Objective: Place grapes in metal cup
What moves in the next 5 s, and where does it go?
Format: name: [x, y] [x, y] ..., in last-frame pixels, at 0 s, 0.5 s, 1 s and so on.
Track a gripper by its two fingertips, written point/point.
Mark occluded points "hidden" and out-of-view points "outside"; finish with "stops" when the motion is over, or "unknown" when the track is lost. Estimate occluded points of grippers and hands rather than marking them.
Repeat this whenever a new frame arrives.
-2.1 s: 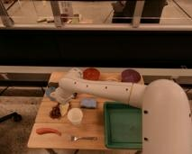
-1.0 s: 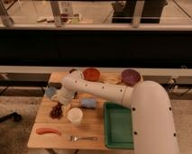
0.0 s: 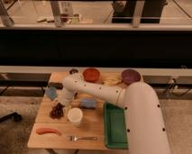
bunch of dark red grapes: [57, 111] [55, 110] [53, 108] [53, 104] [54, 99] [54, 94] [55, 90] [56, 90] [56, 90] [57, 90] [58, 89]
robot's right gripper: [63, 116]/[53, 105] [60, 112]/[57, 109] [57, 106]/[56, 105] [57, 100]/[56, 99] [57, 94]/[56, 93] [58, 90]/[56, 88] [59, 89]/[58, 87] [62, 88]/[60, 86] [62, 88]/[60, 85] [63, 87]/[62, 85] [65, 87]/[63, 85]

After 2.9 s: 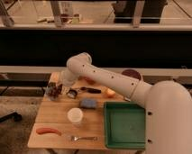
bunch of dark red grapes: [55, 90] [55, 90] [56, 90] [57, 90] [58, 89] [59, 89] [59, 89] [60, 89] [61, 89] [62, 88] [62, 88]
robot's right gripper: [59, 89]/[57, 87] [61, 89]/[59, 86] [62, 88]/[60, 86] [63, 87]/[61, 85] [65, 87]/[63, 86] [67, 88]/[64, 84] [66, 87]/[65, 86] [67, 88]/[65, 85] [70, 91]/[63, 83] [67, 87]/[66, 86] [66, 85]/[65, 84]

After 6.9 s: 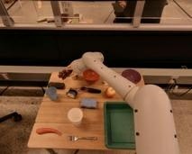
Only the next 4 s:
bunch of dark red grapes: [65, 74] [66, 72] [66, 72] [66, 71] [66, 71] [67, 71] stops
robot's right gripper: [67, 72]/[67, 71] [69, 70]/[68, 69] [68, 69]/[67, 68] [68, 69]/[66, 67] [68, 71]/[66, 68] [68, 70]/[68, 69] [70, 69]/[69, 68] [70, 70]/[68, 67] [72, 75]/[66, 63]

